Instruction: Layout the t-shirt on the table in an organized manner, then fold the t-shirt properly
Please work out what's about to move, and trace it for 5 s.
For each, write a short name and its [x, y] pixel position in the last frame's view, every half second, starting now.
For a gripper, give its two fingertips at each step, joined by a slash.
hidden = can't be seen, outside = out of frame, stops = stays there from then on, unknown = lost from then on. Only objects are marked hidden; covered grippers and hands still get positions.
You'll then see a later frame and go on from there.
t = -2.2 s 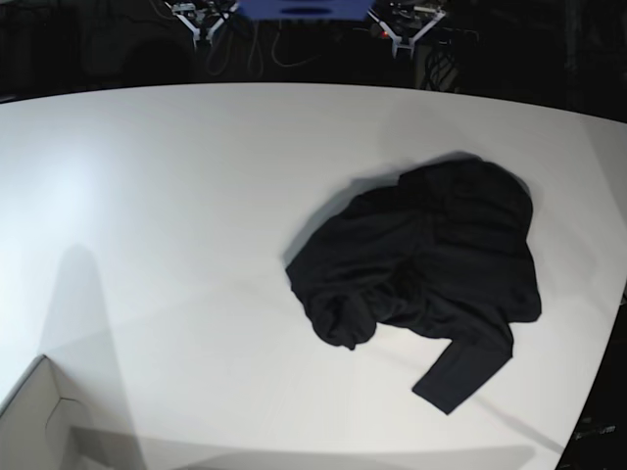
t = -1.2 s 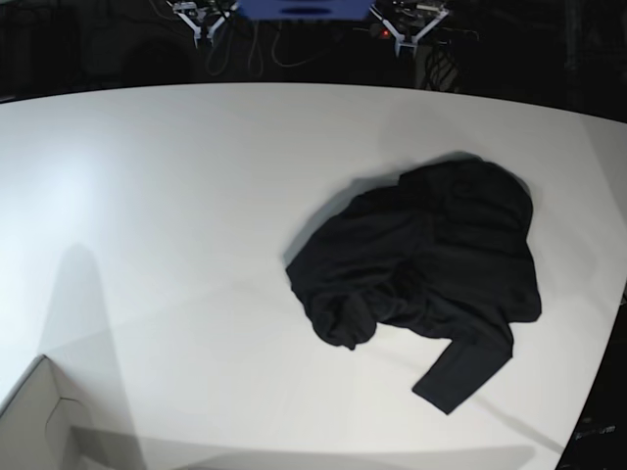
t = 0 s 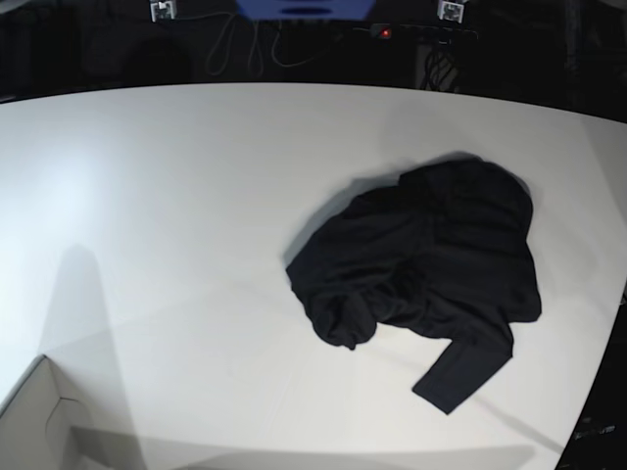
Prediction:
black long-sleeved t-shirt: [431, 264] [431, 264] [431, 264] [431, 264] [431, 264] [430, 264] [424, 262] [380, 256] [349, 251] [342, 250] [360, 244]
robot's left gripper: [435, 1]/[435, 1] [478, 71]/[478, 71] [552, 126]/[551, 126] [599, 183]/[599, 184] [567, 140]/[567, 140] [571, 122]/[571, 122] [593, 163]/[593, 163] [585, 200]/[585, 200] [544, 206]/[521, 230] [519, 259]/[494, 284] [474, 273]/[471, 275]
robot's right gripper: outside [119, 76]/[118, 76] [152, 182]/[151, 182] [252, 256]/[228, 257] [334, 260]/[304, 272] [337, 263]/[310, 276] [294, 264]/[292, 265] [175, 229]/[172, 229] [126, 221]/[117, 220] [127, 213]/[113, 211] [126, 213]/[112, 211]

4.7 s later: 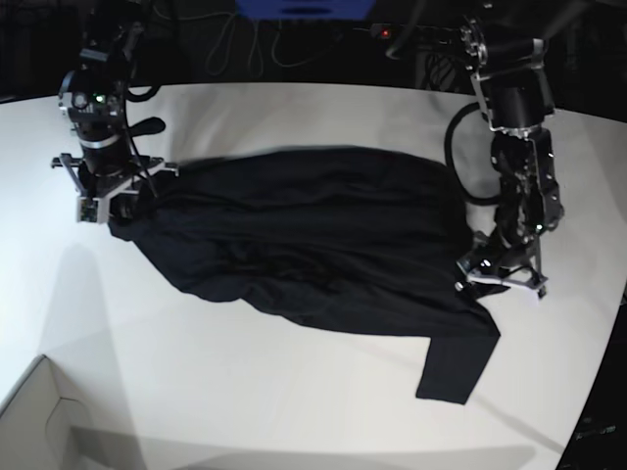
black long-sleeved t-shirt: [342, 250] [373, 241] [387, 229] [388, 226] [388, 226] [389, 226] [391, 225] [400, 227] [405, 224] stops
robot's left gripper: [494, 271]/[470, 289] [518, 263]/[516, 264] [572, 199]/[570, 201] [578, 187]/[560, 203] [603, 193]/[589, 209] [601, 191]/[589, 208] [588, 194]/[587, 196] outside outside [614, 195]/[613, 196] outside/[625, 211]
robot's right gripper: [127, 213]/[113, 211] [129, 210]/[115, 208] [134, 212]/[121, 210] [142, 203]/[128, 202] [141, 204]/[127, 202] [141, 205]/[128, 203] [141, 205]/[128, 203] [140, 203]/[127, 201] [142, 203]/[128, 202] [179, 243]/[149, 245] [249, 300]/[219, 309]

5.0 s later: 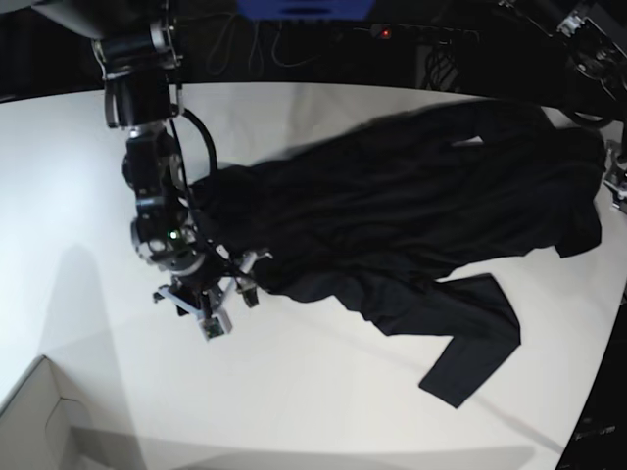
black long-sleeved t-shirt: [408, 222] [408, 222] [402, 225] [364, 237] [327, 249] [311, 253] [311, 253] [316, 256] stops
robot's left gripper: outside/[625, 211] outside outside outside/[618, 219] [522, 277]/[503, 293] [467, 281]/[446, 294] [449, 283]/[448, 284] [488, 347]/[486, 347] [477, 427]/[476, 428] [492, 412]/[462, 438] [517, 255]/[490, 275]
robot's right gripper: [249, 300]/[219, 309] [272, 282]/[245, 294] [244, 293]/[242, 294] [114, 338]/[112, 337] [113, 312]/[111, 312] [113, 299]/[96, 296] [112, 285]/[94, 282] [113, 284]/[94, 282] [118, 244]/[100, 242] [116, 235]/[97, 234] [117, 235]/[98, 234]

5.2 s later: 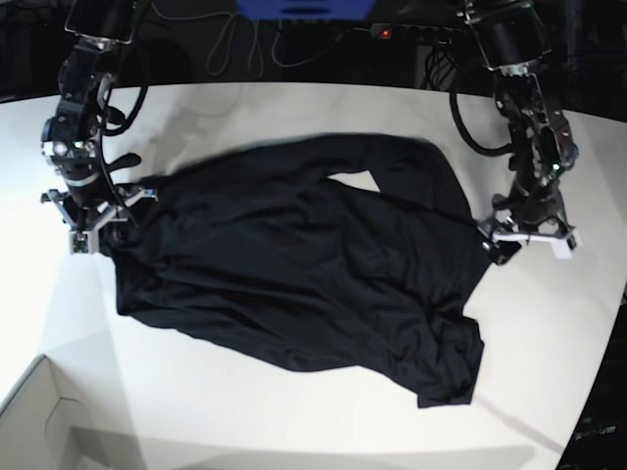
black long-sleeved t-shirt: [317, 260] [314, 262] [310, 263] [306, 264] [304, 264] [303, 264] [303, 264] [303, 264] [301, 262] stops
robot's left gripper: [521, 241]/[496, 263] [498, 260]/[492, 266] [508, 344]/[508, 344] [466, 376]/[465, 377] [431, 412]/[430, 412] [410, 398]/[406, 400] [457, 297]/[428, 308] [468, 241]/[442, 249] [490, 209]/[489, 209] [529, 159]/[528, 160] [544, 172]/[525, 181]
robot's right gripper: [118, 236]/[99, 235] [118, 223]/[99, 222] [123, 219]/[104, 219] [125, 215]/[105, 216] [129, 204]/[110, 205] [141, 200]/[118, 200] [140, 202]/[117, 203] [140, 204]/[116, 205] [139, 204]/[115, 205] [140, 202]/[117, 203] [142, 194]/[118, 195]

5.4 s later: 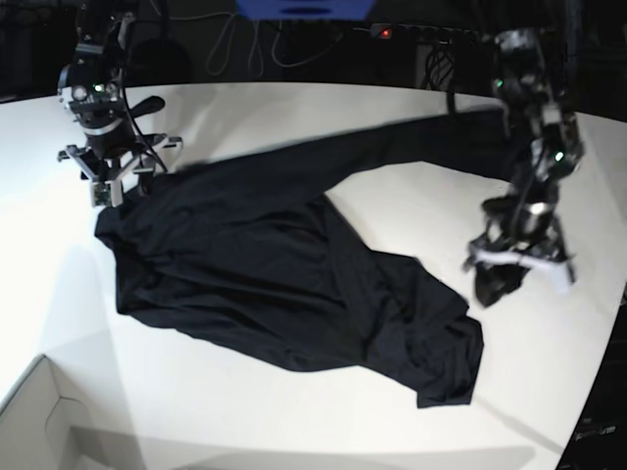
black long-sleeved t-shirt: [301, 257] [301, 257] [301, 257] [301, 257] [301, 257] [301, 257] [305, 255] [339, 249] stops
robot's left gripper: [503, 291]/[484, 300] [437, 349]/[418, 358] [413, 350]/[392, 356] [409, 336]/[389, 342] [399, 345]/[385, 349] [391, 348]/[391, 349] [473, 336]/[472, 336] [577, 221]/[577, 222] [584, 174]/[584, 175] [569, 210]/[554, 231] [540, 224]/[526, 240]
robot's right gripper: [142, 193]/[119, 194] [140, 188]/[116, 189] [140, 188]/[116, 190] [140, 189]/[116, 190] [140, 189]/[117, 190] [142, 192]/[119, 192] [142, 192]/[119, 192] [144, 192]/[121, 192] [142, 187]/[119, 187] [123, 181]/[100, 181] [113, 172]/[90, 171]

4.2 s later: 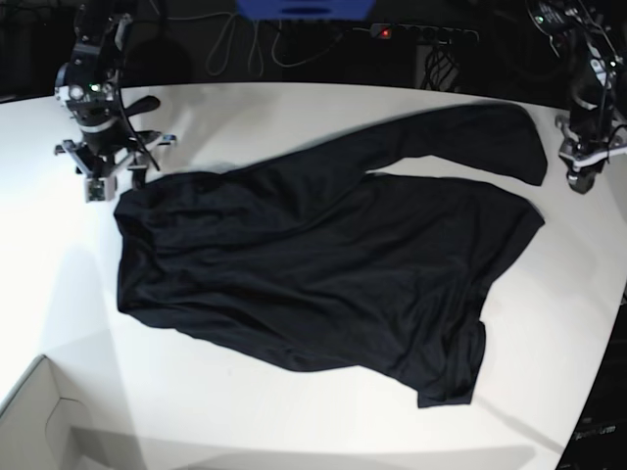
black long-sleeved t-shirt: [339, 249] [339, 249] [339, 249] [339, 249] [338, 247] [333, 243] [329, 238] [327, 231] [328, 227] [327, 222] [324, 221]
robot's left gripper: [584, 181]/[580, 191] [558, 213]/[541, 234] [533, 227]/[531, 229] [544, 219]/[543, 220] [547, 217]/[546, 218] [546, 218]/[545, 218] [556, 232]/[555, 233] [568, 206]/[567, 207] [584, 183]/[584, 184] [581, 175]/[581, 176] [586, 178]/[583, 186]
robot's right gripper: [136, 186]/[113, 186] [118, 181]/[96, 180] [137, 168]/[114, 171] [141, 192]/[106, 195] [151, 201]/[125, 202] [117, 188]/[114, 189] [86, 186]/[83, 186] [95, 169]/[92, 169] [98, 170]/[95, 170] [89, 156]/[86, 156] [93, 157]/[90, 157]

